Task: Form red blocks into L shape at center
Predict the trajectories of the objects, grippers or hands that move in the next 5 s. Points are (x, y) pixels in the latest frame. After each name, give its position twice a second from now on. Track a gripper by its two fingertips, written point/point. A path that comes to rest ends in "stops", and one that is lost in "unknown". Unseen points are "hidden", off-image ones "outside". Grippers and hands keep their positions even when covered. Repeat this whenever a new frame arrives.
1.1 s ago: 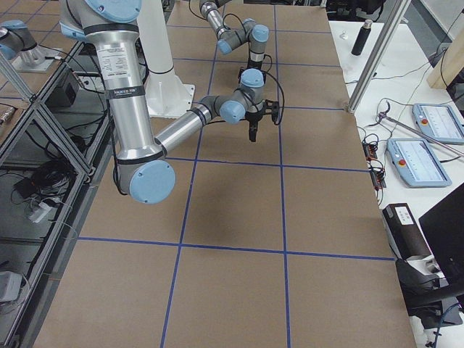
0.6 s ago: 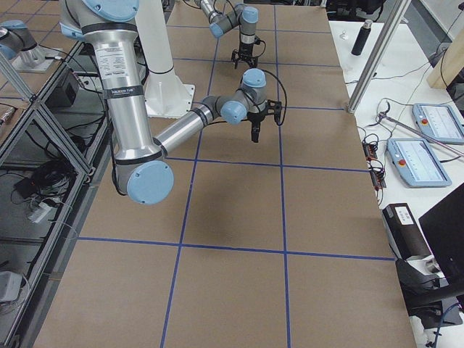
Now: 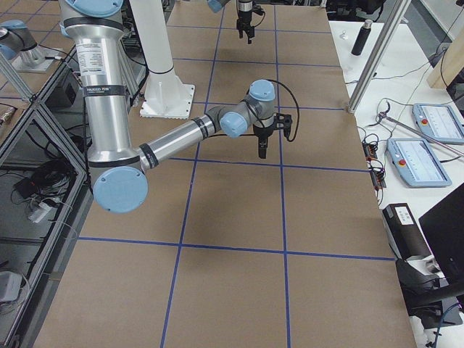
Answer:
robot's left gripper: (241, 37)/(248, 42) (251, 14)/(253, 19) (256, 2)/(255, 8) (256, 2)/(255, 8) (257, 0)/(257, 6) outside/(258, 1) outside stops
robot's right gripper: (265, 141)/(263, 158) (270, 170)/(270, 190) (273, 196)/(274, 220) (275, 198)/(275, 222) (273, 199)/(274, 222) (272, 199)/(273, 223) (273, 200)/(274, 224) stops

